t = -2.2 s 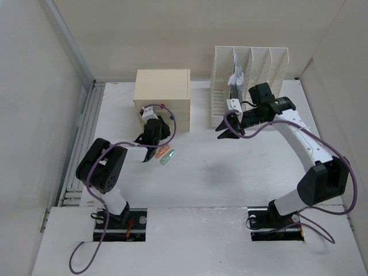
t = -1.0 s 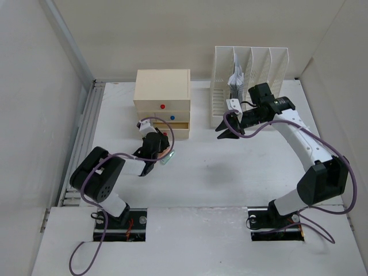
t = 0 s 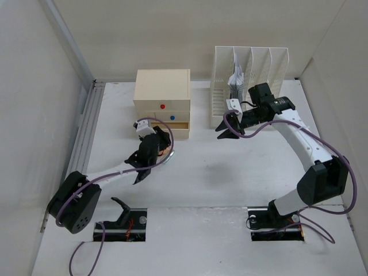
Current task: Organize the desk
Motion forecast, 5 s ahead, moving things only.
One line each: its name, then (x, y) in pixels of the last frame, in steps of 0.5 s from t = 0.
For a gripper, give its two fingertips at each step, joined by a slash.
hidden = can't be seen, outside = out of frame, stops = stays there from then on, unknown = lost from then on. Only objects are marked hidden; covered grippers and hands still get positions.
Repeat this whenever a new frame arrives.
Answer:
robot's left gripper: (160, 135)/(167, 133) (157, 129)/(165, 126) (145, 125)/(160, 121) (115, 120)/(138, 118) (106, 132)/(129, 132) (103, 133)/(126, 134) stops
robot's right gripper: (217, 137)/(215, 131) (217, 138)/(215, 132) (206, 158)/(201, 144) (171, 141)/(171, 140) (163, 150)/(163, 147) (163, 154)/(162, 150) (164, 155)/(162, 150) (165, 155)/(163, 149) (166, 156)/(163, 150) (167, 159)/(165, 155) (164, 150)/(163, 146)

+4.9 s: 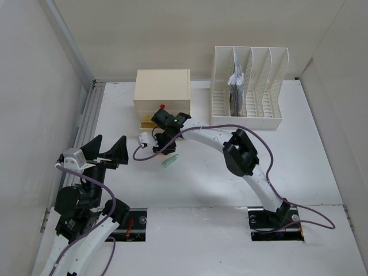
robot's right gripper: (165, 154)/(164, 150) (162, 124)/(162, 119) (166, 123)/(166, 118) (168, 126)/(168, 122) (167, 127)/(168, 119) (166, 138)/(165, 135) (172, 160)/(170, 155) (174, 166)/(171, 160) (173, 164)/(171, 160) (169, 138)/(168, 134) (168, 126)/(168, 122)

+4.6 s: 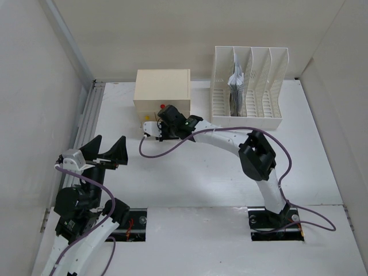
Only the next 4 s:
robot's right gripper: (168, 134)/(168, 130) (168, 125)/(168, 120) (167, 125)/(168, 120) (167, 123)/(167, 123) (166, 129)/(166, 129) (169, 133)/(169, 133) (176, 129)/(176, 129) (173, 131)/(173, 131) (172, 154)/(166, 135)

